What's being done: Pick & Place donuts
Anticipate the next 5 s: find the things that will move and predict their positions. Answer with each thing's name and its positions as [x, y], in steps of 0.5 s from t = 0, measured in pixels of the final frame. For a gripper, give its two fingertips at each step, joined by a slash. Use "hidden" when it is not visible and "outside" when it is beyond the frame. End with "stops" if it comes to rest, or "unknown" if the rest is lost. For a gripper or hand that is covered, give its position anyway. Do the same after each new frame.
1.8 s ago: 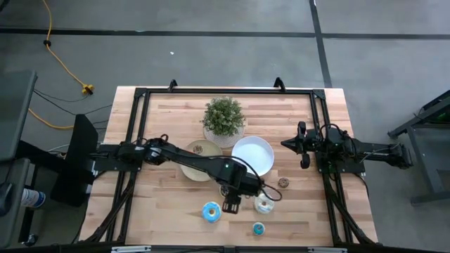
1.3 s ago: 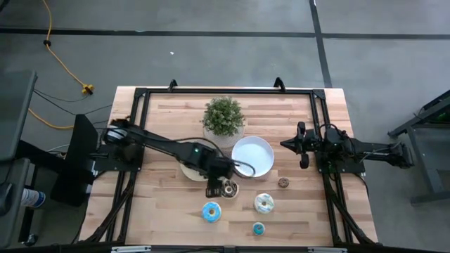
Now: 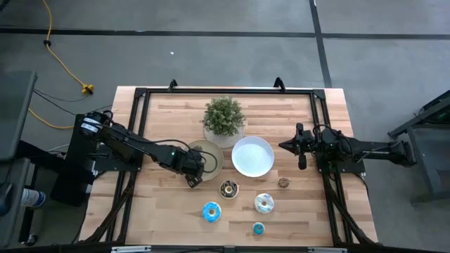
robot's left gripper: [191, 165]/[196, 172] [190, 163]/[196, 172] [190, 164]/[196, 173] [199, 164]/[202, 174] [219, 182]/[217, 195] [244, 204]/[240, 217] [254, 222]/[249, 235] [255, 221]/[251, 233] [256, 221]/[251, 234] stops

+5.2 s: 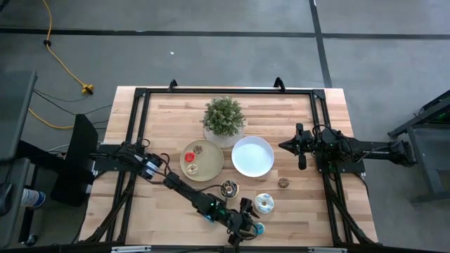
small blue cupcake: [259, 228] [259, 228] [259, 229] [259, 229] [259, 230] [258, 230] [258, 230] [258, 230] [258, 225] [251, 210] [232, 187]
robot's left gripper: [259, 219]/[254, 236] [260, 220]/[256, 238] [262, 220]/[258, 238] [263, 223]/[258, 239] [262, 225]/[258, 237] [261, 225]/[258, 238] [261, 225]/[258, 238] [261, 226]/[258, 236] [260, 221]/[258, 231] [257, 207]/[256, 218] [234, 180]/[236, 189]

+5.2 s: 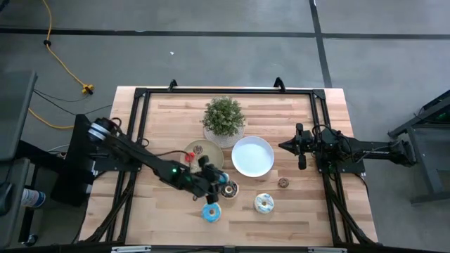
small blue cupcake: [223, 178] [215, 176] [206, 173] [201, 172] stops
robot's left gripper: [225, 173]/[227, 183] [208, 170]/[209, 179] [206, 168]/[205, 177] [204, 165]/[204, 174] [204, 166]/[204, 175] [204, 167]/[204, 176] [205, 168]/[205, 177] [207, 167]/[207, 176] [207, 167]/[207, 176] [208, 164]/[208, 177] [214, 161]/[215, 175]

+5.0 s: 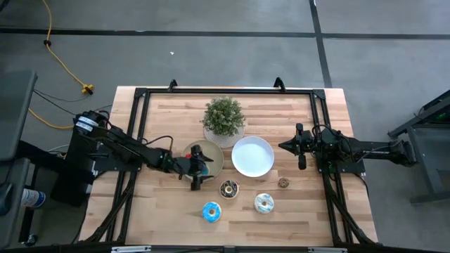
robot's left gripper: [215, 162]/[215, 176] [216, 177]/[211, 191] [212, 184]/[206, 199] [211, 190]/[211, 205] [211, 198]/[211, 214] [210, 199]/[209, 214] [213, 194]/[213, 209] [214, 198]/[213, 213] [213, 199]/[212, 213] [212, 203]/[211, 212] [217, 199]/[217, 208]

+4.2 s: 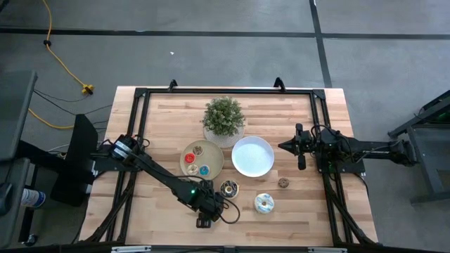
blue frosted donut: hidden hidden [210, 214] [210, 214] [210, 214] [210, 214] [210, 214] [210, 214] [221, 210] [241, 183] [246, 172]
robot's left gripper: [213, 201]/[212, 213] [214, 202]/[213, 211] [213, 198]/[213, 207] [214, 203]/[212, 212] [214, 202]/[213, 210] [215, 203]/[213, 212] [214, 203]/[213, 211] [214, 205]/[213, 210] [221, 201]/[221, 206] [238, 175]/[241, 178] [244, 160]/[248, 163]

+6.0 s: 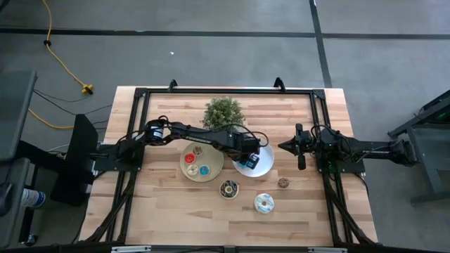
robot's left gripper: [241, 157]/[245, 159] [240, 156]/[245, 161] [237, 153]/[248, 163] [239, 153]/[249, 163] [244, 149]/[254, 160] [234, 136]/[245, 150] [225, 132]/[233, 148] [218, 137]/[219, 154] [201, 138]/[200, 153] [184, 137]/[181, 152] [177, 138]/[175, 153]

